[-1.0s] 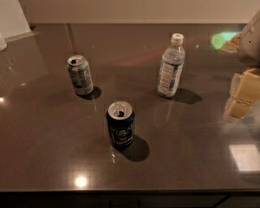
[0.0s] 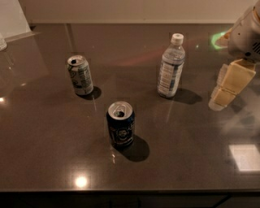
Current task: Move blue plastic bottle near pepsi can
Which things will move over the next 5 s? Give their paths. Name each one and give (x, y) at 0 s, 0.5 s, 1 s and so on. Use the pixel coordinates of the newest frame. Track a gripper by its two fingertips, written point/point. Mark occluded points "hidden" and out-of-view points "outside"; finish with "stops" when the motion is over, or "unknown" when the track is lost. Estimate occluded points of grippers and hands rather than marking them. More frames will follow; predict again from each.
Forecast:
clear plastic bottle with blue label: (171, 67) (171, 67) (171, 67) (171, 67) (171, 67) (171, 67) (171, 66) (173, 64) (175, 62) (172, 68) (164, 80)
robot gripper with yellow fingers: (214, 107)/(217, 43) (199, 93)/(209, 38) (188, 86)/(202, 36) (179, 81)/(195, 35) (169, 77)/(188, 35) (165, 74)/(181, 42) (167, 66)/(174, 52) (169, 64)/(175, 49) (173, 63)/(179, 47) (170, 70)/(176, 52) (164, 82)/(168, 63)

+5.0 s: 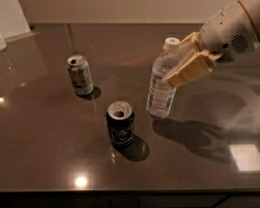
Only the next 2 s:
clear plastic bottle with blue label: (164, 80) (158, 93) (155, 101) (154, 105) (153, 110)
robot gripper with yellow fingers: (164, 82)/(168, 63) (158, 97)/(161, 76) (155, 105)/(159, 83) (154, 110)/(157, 87) (154, 114)/(156, 91)

